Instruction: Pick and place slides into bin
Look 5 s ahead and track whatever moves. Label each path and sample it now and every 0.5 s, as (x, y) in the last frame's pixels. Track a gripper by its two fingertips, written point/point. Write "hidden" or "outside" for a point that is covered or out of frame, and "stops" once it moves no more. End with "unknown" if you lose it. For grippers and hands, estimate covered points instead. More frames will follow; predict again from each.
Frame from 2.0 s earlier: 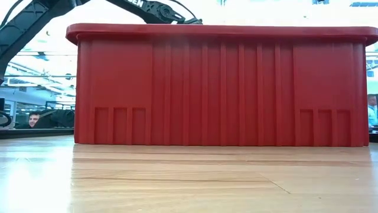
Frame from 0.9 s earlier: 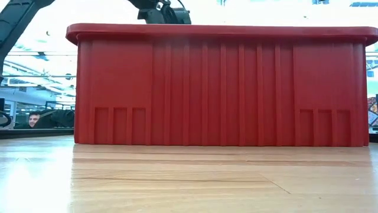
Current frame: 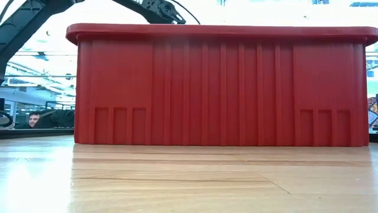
left gripper: (186, 101)/(180, 104) (186, 101)/(180, 104) (183, 85)/(177, 88) (180, 74)/(174, 77) outside outside outside outside outside outside outside

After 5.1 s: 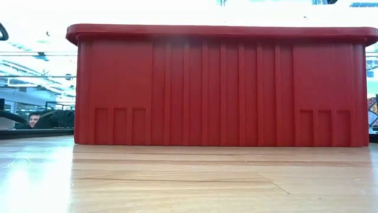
left gripper: outside outside outside outside outside outside (167, 72)/(161, 75) (161, 93)/(155, 96) (159, 99)/(154, 102) (157, 98)/(156, 103) (157, 98)/(157, 104)

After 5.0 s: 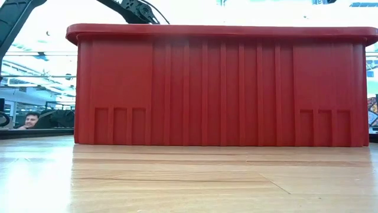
left gripper: (157, 98)/(157, 104) (145, 53)/(148, 62) outside outside outside outside outside outside (87, 0)/(87, 1) stops

